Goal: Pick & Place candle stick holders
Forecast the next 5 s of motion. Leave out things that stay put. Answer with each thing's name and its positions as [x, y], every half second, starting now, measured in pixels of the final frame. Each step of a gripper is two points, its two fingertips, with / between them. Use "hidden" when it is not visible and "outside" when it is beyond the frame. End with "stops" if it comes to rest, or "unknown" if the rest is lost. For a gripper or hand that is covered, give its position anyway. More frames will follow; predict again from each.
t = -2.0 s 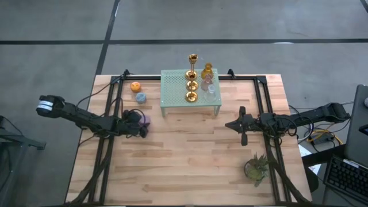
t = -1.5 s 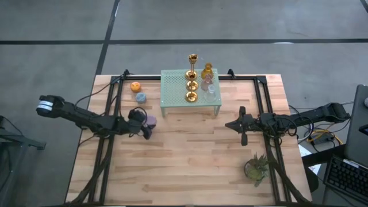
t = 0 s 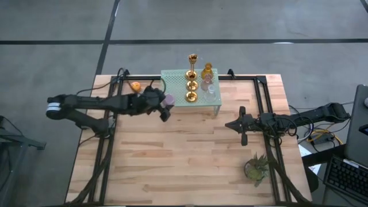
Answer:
purple candle jar: [168, 101] [176, 98] [176, 98] [175, 95] [173, 93] stops
robot's left gripper: [166, 95]/[172, 105] [175, 92]/[182, 101] [174, 91]/[181, 101] [174, 89]/[181, 99] [162, 82]/[171, 92] [149, 88]/[158, 96] [136, 93]/[147, 98] [134, 95]/[145, 97] [135, 90]/[146, 93] [136, 95]/[147, 98] [137, 96]/[146, 99]

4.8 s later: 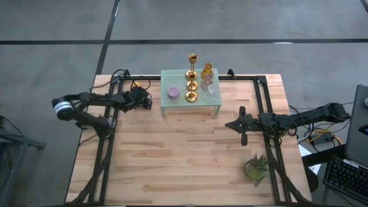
blue candle jar: [141, 98] [141, 98] [143, 91] [148, 74] [163, 70] [170, 75] [173, 82] stops
robot's left gripper: [137, 96]/[147, 99] [138, 94]/[147, 98] [138, 90]/[147, 94] [144, 74]/[153, 79] [162, 69]/[170, 74] [168, 73]/[176, 79] [171, 78]/[178, 85] [169, 78]/[177, 85] [168, 77]/[176, 85] [167, 74]/[175, 82] [153, 71]/[162, 79]

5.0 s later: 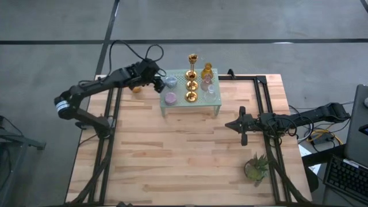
orange candle jar: [136, 87] [136, 87] [136, 87] [136, 87] [136, 87] [136, 87] [138, 88] [140, 91] [139, 92] [137, 95] [136, 96]
robot's left gripper: [153, 71]/[162, 79] [140, 77]/[150, 82] [132, 81]/[141, 84] [132, 81]/[142, 84] [132, 81]/[142, 82] [132, 83]/[141, 83] [135, 86]/[144, 87] [136, 88]/[145, 90] [135, 89]/[144, 91] [135, 91]/[144, 93] [135, 87]/[144, 90]

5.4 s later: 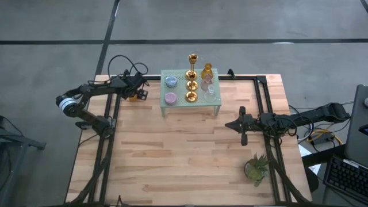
orange candle jar: [133, 97] [132, 99] [133, 104] [133, 104] [133, 104] [133, 105] [133, 105] [133, 105] [133, 104] [134, 102] [138, 94]
robot's left gripper: [130, 89]/[139, 92] [128, 93]/[138, 96] [134, 98]/[143, 100] [132, 94]/[141, 97] [130, 95]/[141, 99] [127, 102]/[138, 107] [129, 101]/[140, 105] [130, 101]/[141, 105] [130, 101]/[139, 105] [131, 100]/[140, 103] [135, 91]/[144, 94]

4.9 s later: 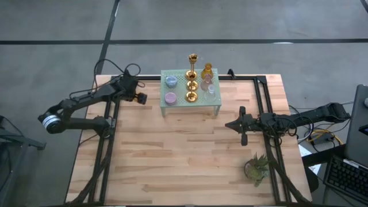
orange candle jar: [136, 96] [146, 84] [157, 73] [168, 67] [171, 72] stops
robot's left gripper: [134, 94]/[143, 97] [139, 77]/[148, 81] [152, 64]/[161, 67] [164, 65]/[173, 69] [169, 69]/[177, 74] [169, 69]/[177, 74] [168, 69]/[177, 76] [168, 61]/[178, 68] [165, 66]/[173, 77] [156, 93]/[163, 101] [153, 106]/[159, 110]

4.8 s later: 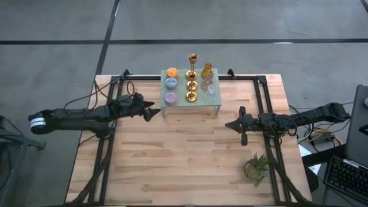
robot's left gripper: [155, 101]/[161, 108] [153, 107]/[159, 112] [156, 106]/[158, 110] [157, 118]/[157, 118] [151, 127]/[150, 128] [143, 129]/[143, 129] stops
robot's right gripper: [225, 125]/[225, 125] [225, 125]/[225, 125] [225, 125]/[225, 125] [225, 125]/[225, 125] [225, 125]/[225, 125] [225, 125]/[225, 125] [225, 125]/[225, 125] [225, 125]/[225, 125] [230, 121]/[230, 121] [234, 120]/[234, 120] [233, 121]/[233, 121]

